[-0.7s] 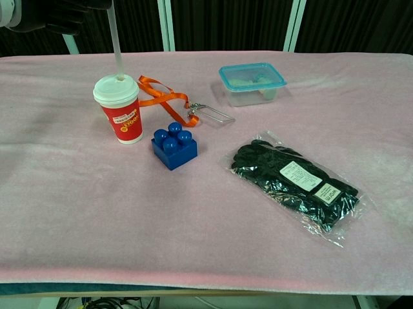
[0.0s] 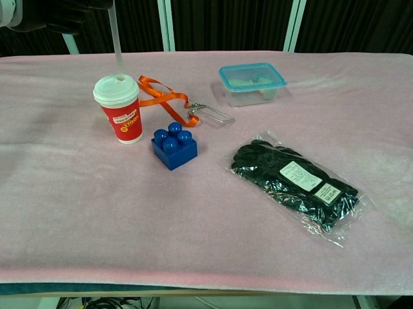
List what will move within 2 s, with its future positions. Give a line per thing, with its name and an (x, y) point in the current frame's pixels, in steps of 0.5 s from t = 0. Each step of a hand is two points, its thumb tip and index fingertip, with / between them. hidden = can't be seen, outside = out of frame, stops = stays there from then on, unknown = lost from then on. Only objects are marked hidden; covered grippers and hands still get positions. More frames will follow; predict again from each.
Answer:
translucent plastic straw: (115, 35) (116, 38) (116, 40) (120, 75) (121, 86)
black robot hand: (110, 0)/(110, 4) (110, 0)/(111, 6) (111, 0)/(111, 8) (111, 0)/(114, 11) (106, 0)/(109, 12)

